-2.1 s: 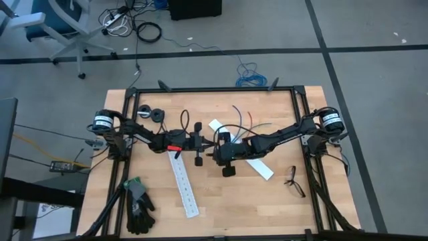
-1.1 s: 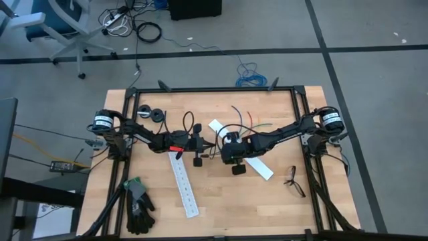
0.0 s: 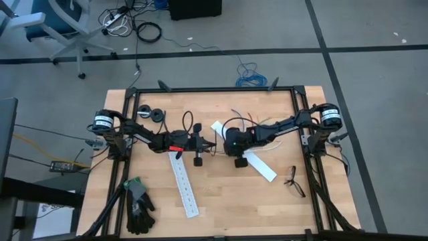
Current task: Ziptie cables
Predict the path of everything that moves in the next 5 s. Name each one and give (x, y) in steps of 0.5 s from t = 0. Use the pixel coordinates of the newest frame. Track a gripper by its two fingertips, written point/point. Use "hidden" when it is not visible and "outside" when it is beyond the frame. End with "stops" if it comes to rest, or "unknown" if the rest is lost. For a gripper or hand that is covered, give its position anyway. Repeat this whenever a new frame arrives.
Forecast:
robot's left gripper: (216, 145)/(216, 145) (217, 144)/(217, 144) (217, 144)/(217, 144) (216, 145)/(216, 145) (216, 147)/(216, 147) (214, 150)/(214, 150) (216, 148)/(216, 148) (216, 149)/(216, 149) (216, 147)/(216, 149) (215, 141)/(215, 146) (207, 137)/(209, 141)
robot's right gripper: (228, 153)/(227, 152) (214, 152)/(214, 152) (214, 158)/(213, 155) (224, 147)/(223, 143) (222, 144)/(223, 140) (223, 144)/(223, 141) (217, 143)/(218, 140) (214, 144)/(214, 142) (214, 143)/(214, 143) (214, 140)/(214, 140) (214, 135)/(214, 135)

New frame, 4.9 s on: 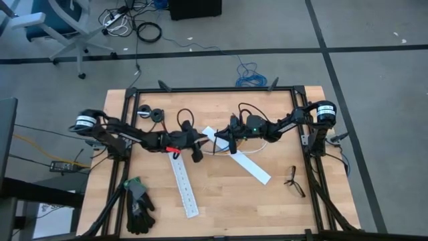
black zip tie: (215, 145) (214, 145) (213, 145) (213, 145) (213, 146) (213, 146) (213, 146) (213, 141) (214, 138) stops
robot's left gripper: (207, 136)/(209, 140) (210, 140)/(211, 143) (216, 141)/(218, 143) (214, 140)/(216, 142) (214, 140)/(216, 142) (214, 141)/(215, 142) (214, 141)/(214, 142) (212, 143)/(213, 144) (211, 145)/(211, 145) (213, 145)/(215, 146) (211, 137)/(215, 141)
robot's right gripper: (214, 135)/(214, 135) (214, 136)/(214, 136) (213, 138)/(213, 138) (213, 139)/(213, 139) (213, 139)/(213, 139) (213, 139)/(213, 139) (213, 139)/(213, 139) (215, 128)/(215, 128) (220, 118)/(220, 118) (218, 127)/(218, 127) (218, 126)/(218, 126)

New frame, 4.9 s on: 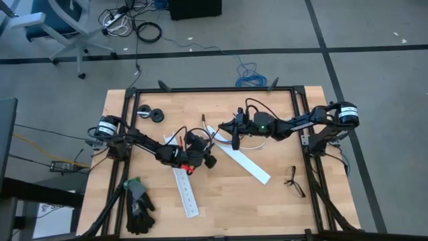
robot's left gripper: (211, 139)/(215, 143) (210, 134)/(214, 138) stops

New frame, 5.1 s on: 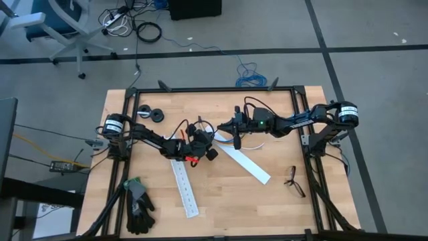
black zip tie: (212, 135) (212, 134) (212, 133) (212, 134) (212, 133) (213, 128) (215, 123) (215, 120) (212, 117) (209, 113) (210, 113)
robot's left gripper: (212, 132)/(215, 135) (212, 133)/(213, 134) (212, 133)/(213, 135) (212, 133)/(214, 135) (212, 134)/(213, 134) (209, 135)/(210, 135) (208, 135)/(209, 136) (208, 135)/(210, 137) (208, 134)/(213, 139) (204, 121)/(210, 126) (211, 106)/(217, 113)
robot's right gripper: (217, 127)/(217, 127) (217, 125)/(217, 125) (217, 126)/(217, 126) (217, 127)/(217, 127) (217, 126)/(217, 126) (219, 115)/(219, 115) (224, 103)/(224, 103) (225, 103)/(225, 103) (221, 113)/(222, 112) (224, 107)/(225, 104) (223, 110)/(225, 107)

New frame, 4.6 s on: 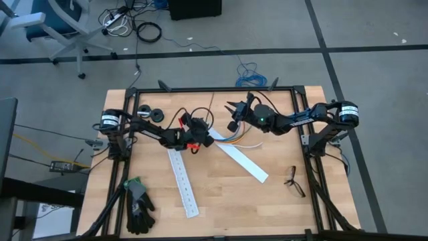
bundle of colored cables: (227, 136) (227, 136) (227, 136) (227, 136) (227, 136) (227, 136) (227, 136) (227, 135) (228, 135) (227, 140) (230, 151)
black zip tie: (209, 112) (211, 113) (211, 113) (211, 113) (211, 113) (211, 113) (213, 113) (218, 112) (221, 112) (219, 114) (225, 125)
robot's left gripper: (203, 118)/(209, 124) (211, 103)/(216, 110) (201, 100)/(205, 107) (182, 111)/(185, 117) (176, 124)/(179, 131) (173, 130)/(175, 137) (172, 132)/(174, 139) (173, 131)/(175, 138) (163, 136)/(166, 142) (160, 153)/(162, 158) (173, 164)/(175, 170)
robot's right gripper: (224, 105)/(226, 102) (223, 115)/(224, 112) (223, 127)/(223, 125) (216, 124)/(216, 121) (214, 140)/(215, 137) (206, 141)/(207, 139) (209, 141)/(210, 138) (210, 136)/(210, 136) (214, 135)/(214, 135) (215, 140)/(215, 140) (219, 153)/(219, 153)

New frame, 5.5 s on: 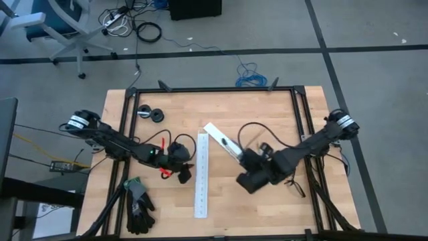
bundle of colored cables: (257, 163) (264, 169) (267, 171) (270, 176) (286, 185) (272, 180) (241, 168) (227, 165) (228, 162) (231, 160) (233, 160)
black zip tie: (250, 143) (259, 147) (263, 148) (265, 152) (282, 161) (267, 160) (237, 142) (218, 137) (218, 138) (220, 138) (223, 137)
flat white cover strip: (237, 153) (237, 153) (237, 153) (236, 153) (236, 153) (236, 153) (235, 151) (229, 145) stops
white slotted cable duct: (202, 175) (202, 175) (204, 175) (219, 165) (219, 165) (220, 165) (219, 165) (211, 162) (211, 159) stops
robot's left gripper: (192, 159)/(195, 165) (185, 182)/(187, 188) (198, 195)/(199, 202) (227, 174)/(229, 181) (225, 173)/(227, 180) (206, 155)/(209, 162) (180, 151)/(184, 157) (171, 156)/(175, 163) (167, 158)/(172, 164) stops
robot's right gripper: (245, 162)/(245, 162) (255, 168)/(255, 168) (256, 168)/(256, 168) (258, 172)/(258, 172) (275, 179)/(275, 179) (258, 178)/(258, 178) (229, 165)/(229, 165) (210, 163)/(210, 163) (209, 165)/(209, 164) (209, 160)/(209, 158) (217, 160)/(218, 157)

